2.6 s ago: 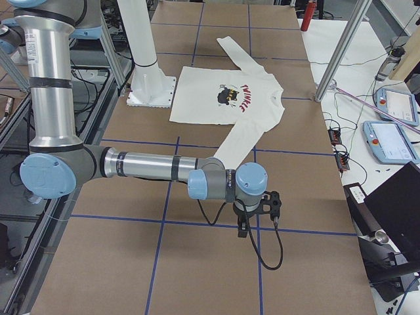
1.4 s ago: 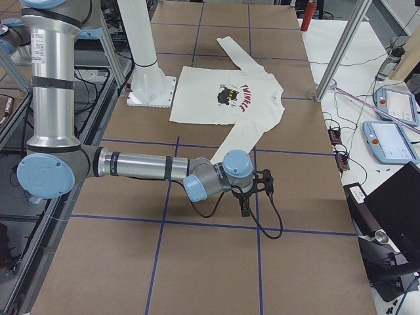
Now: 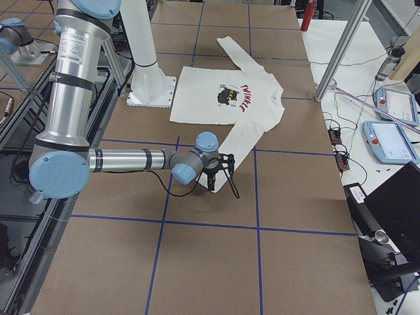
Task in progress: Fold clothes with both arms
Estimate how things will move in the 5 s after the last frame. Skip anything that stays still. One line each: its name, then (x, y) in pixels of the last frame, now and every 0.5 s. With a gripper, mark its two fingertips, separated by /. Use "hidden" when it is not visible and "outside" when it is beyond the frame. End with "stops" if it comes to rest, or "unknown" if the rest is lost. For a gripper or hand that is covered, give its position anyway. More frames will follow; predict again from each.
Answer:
white long-sleeve printed shirt: (235, 105) (235, 105) (235, 105) (235, 105) (235, 105) (235, 104) (234, 101) (233, 99) (232, 96) stops
robot's right gripper: (213, 172)/(213, 188) (211, 174)/(209, 191) (209, 177)/(207, 193) (208, 177)/(207, 193) (208, 181)/(207, 190) (209, 181)/(209, 181) (212, 160)/(212, 160) (234, 121)/(234, 122) (262, 82)/(262, 82) (261, 64)/(261, 65) (254, 63)/(254, 64)

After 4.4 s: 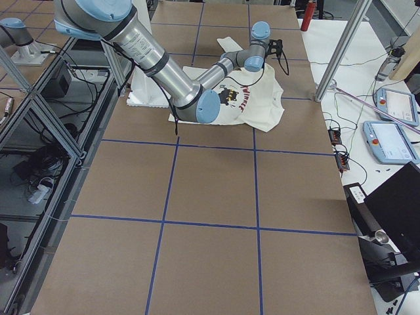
robot's left gripper: outside/(247, 1) outside/(247, 2) outside/(247, 2) outside/(247, 2) outside/(247, 3) (252, 2)/(250, 7) (241, 12)/(242, 17) (230, 24)/(233, 29) (226, 31)/(230, 37) (223, 35)/(227, 41) (223, 36)/(227, 41)
robot's right gripper: (263, 64)/(263, 65) (255, 64)/(255, 65) (252, 61)/(252, 62) (249, 52)/(249, 55) (246, 43)/(247, 55) (251, 53)/(250, 66) (253, 80)/(254, 92) (253, 103)/(256, 117) (250, 110)/(254, 125) stops

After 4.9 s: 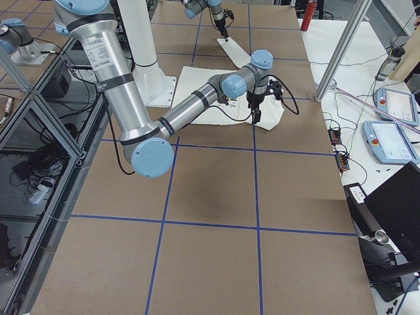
robot's left gripper: (223, 36)/(227, 41) (223, 36)/(226, 41) (224, 38)/(226, 41) (225, 40)/(225, 40) (226, 39)/(226, 39) (235, 38)/(235, 38) (247, 39)/(247, 40) (257, 45)/(257, 46) (265, 70)/(265, 71) (257, 88)/(257, 88) (249, 103)/(249, 103)
robot's right gripper: (250, 109)/(254, 123) (250, 107)/(254, 122) (250, 107)/(254, 122) (250, 107)/(254, 122) (249, 111)/(252, 125) (238, 124)/(241, 140) (232, 134)/(234, 150) (232, 138)/(232, 154) stops

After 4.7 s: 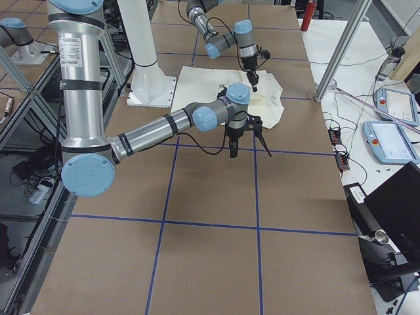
robot's left gripper: (255, 92)/(255, 92) (244, 108)/(246, 110) (244, 104)/(248, 108) (241, 86)/(242, 92) (230, 55)/(227, 62) (222, 42)/(218, 49) (220, 41)/(216, 47) (220, 41)/(216, 47) (220, 41)/(216, 47) (219, 42)/(216, 48) (201, 52)/(202, 58)
robot's right gripper: (232, 140)/(232, 157) (233, 140)/(234, 157) (234, 138)/(235, 154) (228, 124)/(226, 139) (207, 114)/(203, 127) (185, 111)/(180, 123) (179, 114)/(174, 126) (177, 115)/(172, 125) (174, 120)/(173, 122) (173, 117)/(173, 117) (177, 111)/(177, 111)

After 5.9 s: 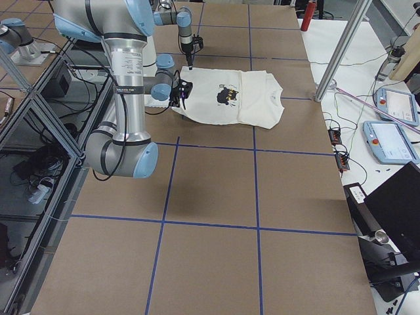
white long-sleeve printed shirt: (230, 96) (230, 96) (230, 96) (230, 96) (230, 96) (230, 96) (230, 96) (224, 92) (221, 90) (221, 91) (221, 93)
robot's left gripper: (189, 62)/(191, 69) (187, 64)/(188, 71) (185, 64)/(187, 71) (185, 64)/(187, 70) (186, 67)/(186, 69) (185, 67)/(186, 69) (185, 65)/(185, 65) (182, 55)/(182, 55) (173, 45)/(173, 45) (171, 44)/(171, 44) (184, 42)/(184, 43)
robot's right gripper: (179, 107)/(178, 107) (179, 106)/(179, 107) (180, 106)/(180, 107) (181, 106)/(180, 107) (181, 106)/(181, 106) (181, 106)/(181, 106) (182, 106)/(182, 106) (180, 99)/(180, 100) (164, 94)/(164, 94) (163, 93)/(163, 93) (185, 93)/(185, 93)

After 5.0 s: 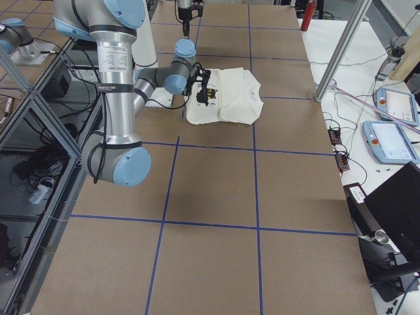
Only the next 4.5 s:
white long-sleeve printed shirt: (221, 93) (225, 93) (228, 94) (231, 94) stops
robot's left gripper: (184, 42)/(184, 43) (200, 46)/(200, 46) (213, 43)/(213, 43) (224, 45)/(224, 45) (241, 53)/(241, 53) (247, 60)/(247, 60) (248, 61)/(248, 61) (248, 61)/(248, 62) (247, 58)/(248, 62) (245, 51)/(247, 57)
robot's right gripper: (185, 93)/(185, 93) (208, 97)/(208, 98) (221, 97)/(221, 97) (235, 98)/(235, 98) (244, 103)/(244, 103) (249, 110)/(249, 110) (250, 109)/(250, 110) (250, 110)/(249, 111) (249, 100)/(246, 112) (235, 99)/(231, 113)

